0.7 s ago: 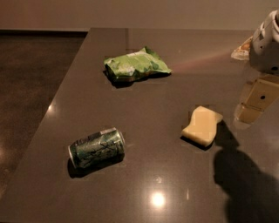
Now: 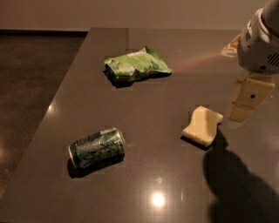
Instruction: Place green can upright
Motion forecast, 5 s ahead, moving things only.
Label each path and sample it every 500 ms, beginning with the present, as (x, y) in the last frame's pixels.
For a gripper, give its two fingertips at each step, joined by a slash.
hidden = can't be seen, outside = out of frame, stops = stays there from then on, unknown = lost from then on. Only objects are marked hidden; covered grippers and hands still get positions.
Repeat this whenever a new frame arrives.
green can: (97, 148) (97, 148) (97, 148) (97, 148) (97, 148) (97, 148) (97, 148) (97, 148) (97, 147) (99, 145) (106, 133)
robot gripper: (232, 125)/(223, 53) (204, 128)/(189, 56) (175, 131)/(154, 58) (157, 146)/(131, 72) (139, 162)/(107, 86) (120, 172)/(90, 101) (105, 178)/(79, 107) (95, 183)/(72, 114) (94, 176)/(79, 127) (95, 166)/(87, 136) (102, 151)/(96, 122)

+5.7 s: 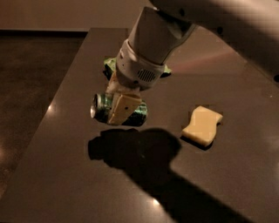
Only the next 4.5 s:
green can: (119, 110) (116, 103) (112, 97) (106, 91) (104, 90) (102, 91) (102, 91) (101, 91) (101, 92) (101, 94)
robot gripper: (113, 124)/(110, 97) (108, 115)/(108, 89) (101, 106)/(104, 83) (94, 97)/(99, 78) (91, 95)/(97, 76) (90, 95)/(96, 77) (89, 95)/(95, 77) (89, 95)/(95, 78) (88, 96)/(95, 78) (87, 97)/(96, 77)

